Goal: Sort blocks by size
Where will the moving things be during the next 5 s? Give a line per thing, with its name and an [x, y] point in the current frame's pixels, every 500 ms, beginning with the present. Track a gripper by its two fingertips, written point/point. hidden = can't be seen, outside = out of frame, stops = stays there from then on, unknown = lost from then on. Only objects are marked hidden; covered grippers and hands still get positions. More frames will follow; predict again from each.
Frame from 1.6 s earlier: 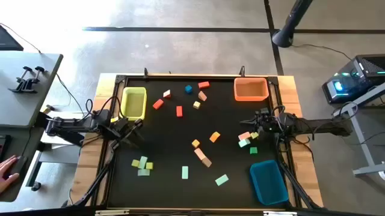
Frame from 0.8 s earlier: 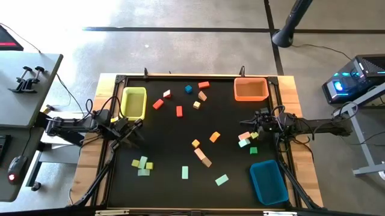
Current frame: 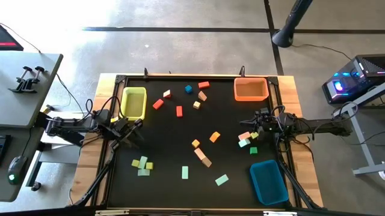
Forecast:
left gripper: [144, 140]/[138, 148] [141, 134]/[135, 142] [138, 128]/[132, 137] [135, 117]/[133, 127] [153, 106]/[152, 116] [158, 118]/[153, 124] [164, 109]/[158, 115] [162, 105]/[161, 111] [158, 102]/[163, 109] [148, 98]/[153, 104] [136, 94]/[142, 101]

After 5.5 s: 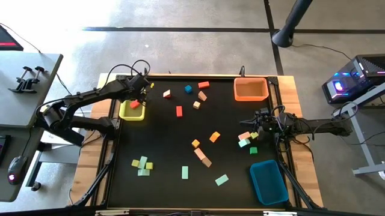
left gripper: [137, 96]/[144, 104] [156, 99]/[151, 108] [173, 98]/[172, 107] [173, 103]/[172, 113] [173, 105]/[172, 115] [173, 108]/[172, 118] [173, 112]/[171, 121] stops
right gripper: [239, 122]/[240, 124] [239, 122]/[240, 124] [247, 106]/[249, 112] [235, 104]/[237, 113] [212, 98]/[215, 110] [199, 96]/[204, 106] [198, 95]/[203, 103] [200, 94]/[203, 101] [203, 94]/[202, 101] [205, 93]/[201, 100] [209, 92]/[204, 99]

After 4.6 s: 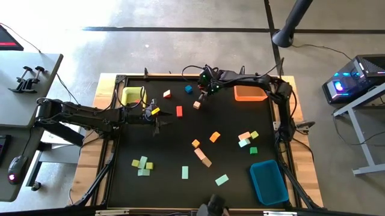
tan triangular block: [203, 95] [208, 94] [217, 92] [238, 88] [245, 90] [248, 90] [250, 89] stops
right gripper: [205, 93]/[201, 100] [210, 92]/[205, 99] [219, 90]/[213, 97] [241, 85]/[235, 91] [247, 85]/[237, 91] [248, 100]/[243, 107] [249, 116]/[249, 122] [250, 131]/[255, 138] [248, 125]/[252, 130] [246, 120]/[250, 125] [248, 133]/[252, 138]

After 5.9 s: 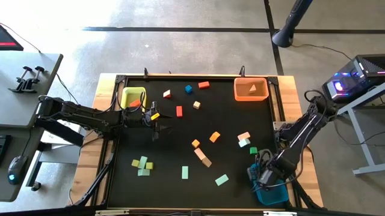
mint green rectangular block: [222, 180] [222, 180] [222, 180] [222, 180] [222, 180] [222, 180] [222, 180] [222, 180] [222, 180] [220, 182] [217, 173]
right gripper: [256, 172]/[260, 177] [247, 167]/[252, 174] [238, 162]/[244, 170] [232, 155]/[238, 164] [235, 137]/[240, 147] [238, 132]/[242, 142] [237, 134]/[241, 144] [227, 148]/[231, 158] [217, 167]/[220, 178] [217, 178]/[221, 185] [215, 170]/[219, 177]

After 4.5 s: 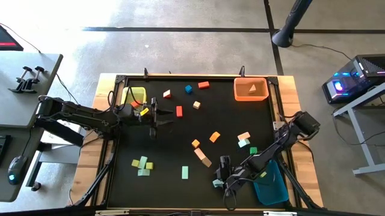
mint green rectangular block: [220, 182] [217, 173] [216, 172] [211, 163] [201, 148] [196, 144] [187, 135] [175, 122] hidden hidden [140, 104]
left gripper: [173, 112]/[173, 121] [173, 112]/[173, 121] [173, 112]/[173, 121] [173, 127]/[172, 137] [186, 141]/[186, 150] [196, 140]/[196, 147] [189, 133]/[190, 136] [160, 111]/[165, 114] [136, 102]/[144, 105] [143, 105]/[151, 111] [158, 111]/[161, 120]
right gripper: [217, 178]/[221, 185] [215, 170]/[219, 177] [216, 169]/[218, 176] [210, 159]/[211, 166] [201, 144]/[201, 151] [197, 140]/[199, 147] [195, 136]/[196, 146] [195, 131]/[193, 143] stops

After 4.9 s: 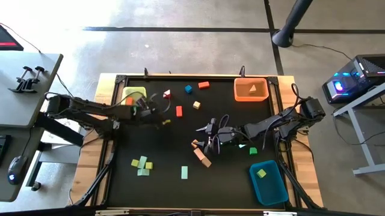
left gripper: [154, 107]/[159, 116] [176, 125]/[171, 137] [173, 118]/[172, 130] [173, 114]/[173, 125] [174, 109]/[173, 120] [173, 123]/[168, 132] [172, 150]/[160, 156] [169, 153]/[157, 158] [163, 151]/[152, 158] [160, 149]/[150, 155] [157, 147]/[148, 153]
right gripper: [196, 130]/[193, 143] [196, 130]/[193, 143] [197, 118]/[192, 130] [197, 117]/[193, 128] [198, 115]/[193, 126] [198, 123]/[195, 135] [199, 136]/[196, 148] [199, 135]/[197, 148] [197, 135]/[197, 147] [196, 137]/[196, 148] [194, 139]/[196, 150]

